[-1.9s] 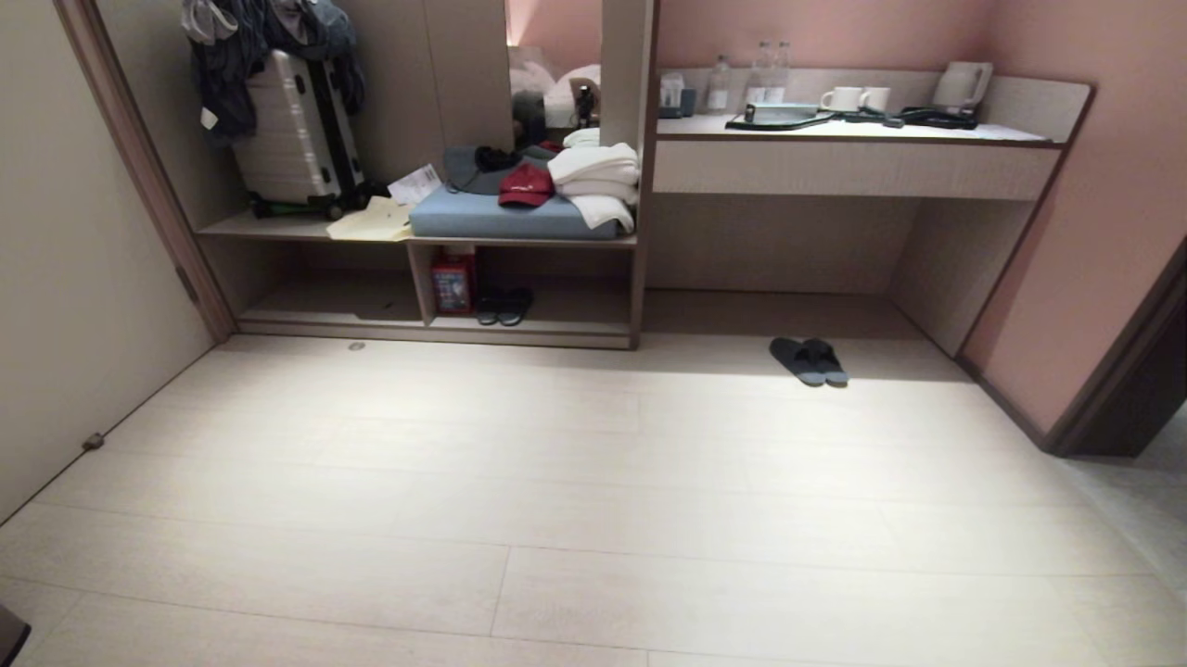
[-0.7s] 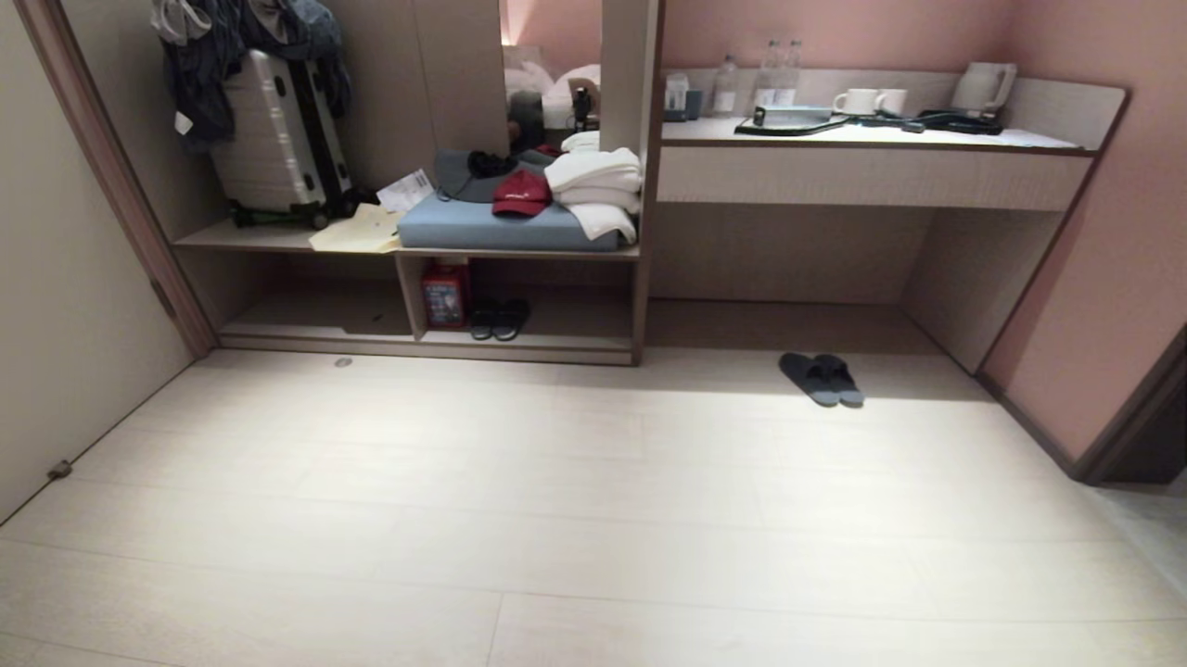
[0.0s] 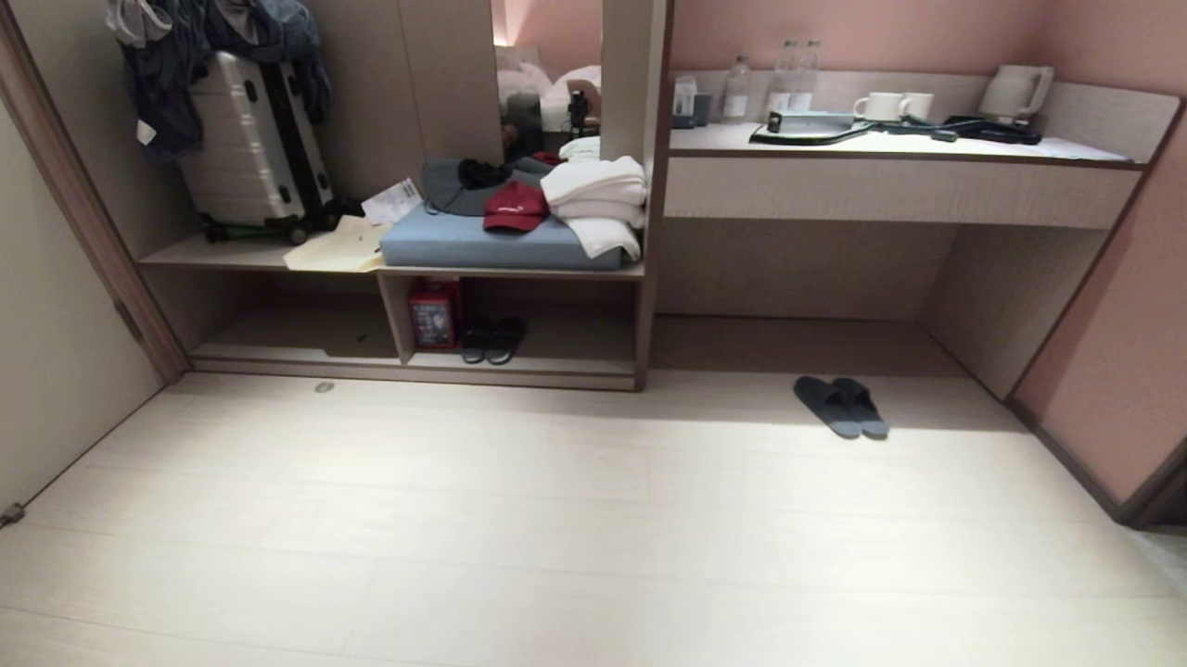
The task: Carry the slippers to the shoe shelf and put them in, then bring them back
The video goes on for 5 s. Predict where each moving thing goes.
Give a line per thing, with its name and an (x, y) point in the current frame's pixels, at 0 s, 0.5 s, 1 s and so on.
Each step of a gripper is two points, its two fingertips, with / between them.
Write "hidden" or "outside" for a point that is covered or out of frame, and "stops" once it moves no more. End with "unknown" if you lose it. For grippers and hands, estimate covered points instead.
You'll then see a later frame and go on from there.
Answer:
pair of dark gray slippers: (842, 406) (858, 428) (875, 452) (897, 482) (919, 511) (942, 546) (966, 580) (987, 612) (959, 613) (920, 615) (874, 618)

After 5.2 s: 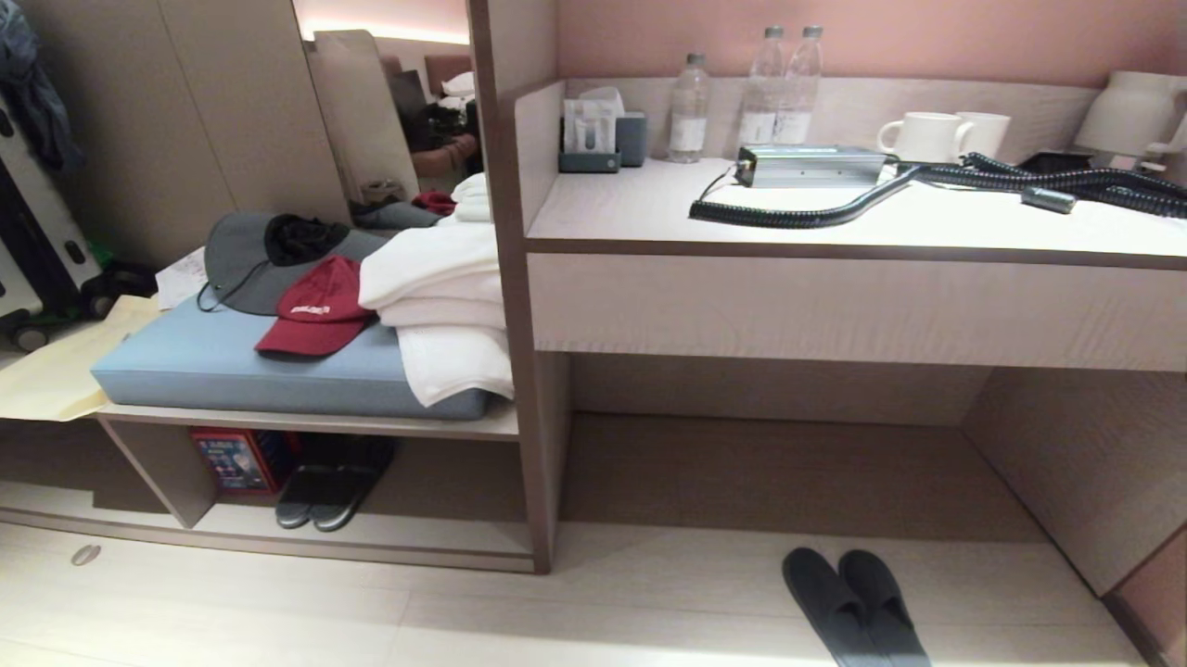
pair of dark gray slippers: (855, 619) (809, 621) (764, 621) (764, 614) (767, 589) (769, 557) (771, 525) (776, 496) (785, 470) (794, 444) (807, 419)

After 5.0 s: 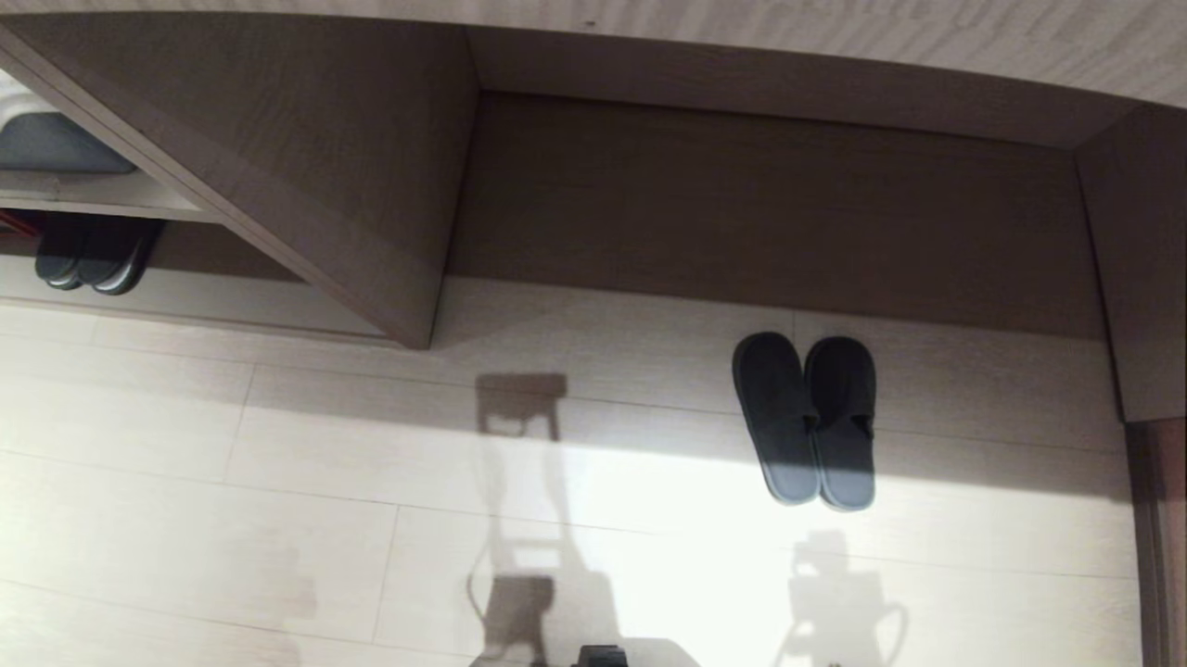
pair of dark gray slippers: (807, 419) (824, 395) (846, 371) (874, 346) (913, 320) (928, 310) stops
robot's right gripper: outside outside outside outside outside outside outside (1030, 398)/(1056, 396) (936, 385)/(1011, 377) (912, 344)/(1001, 343) (901, 315)/(994, 312)

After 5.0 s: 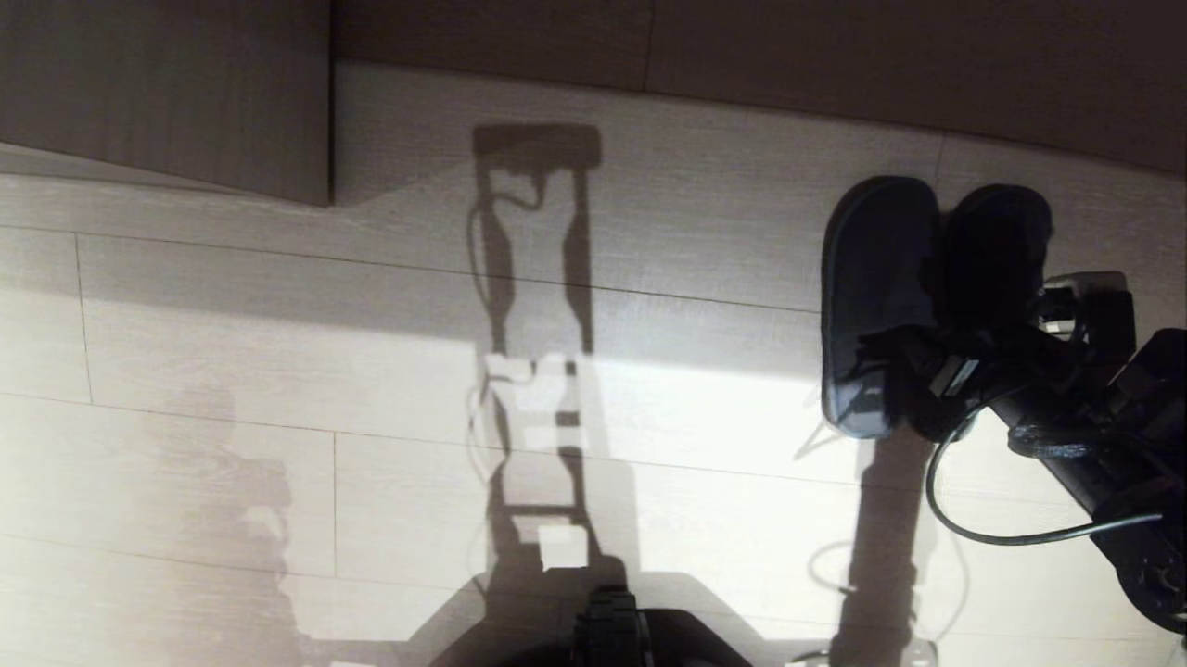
pair of dark gray slippers: (931, 306) (931, 301) (929, 300) (960, 291) (995, 280) (1069, 392) (1168, 586) hidden (1146, 617) stops
robot's right gripper: (901, 315)/(994, 312) (902, 309)/(996, 306) (896, 298)/(983, 294) (926, 296)/(930, 296) (960, 274)/(963, 274) (1085, 306)/(1089, 305) outside outside outside stops

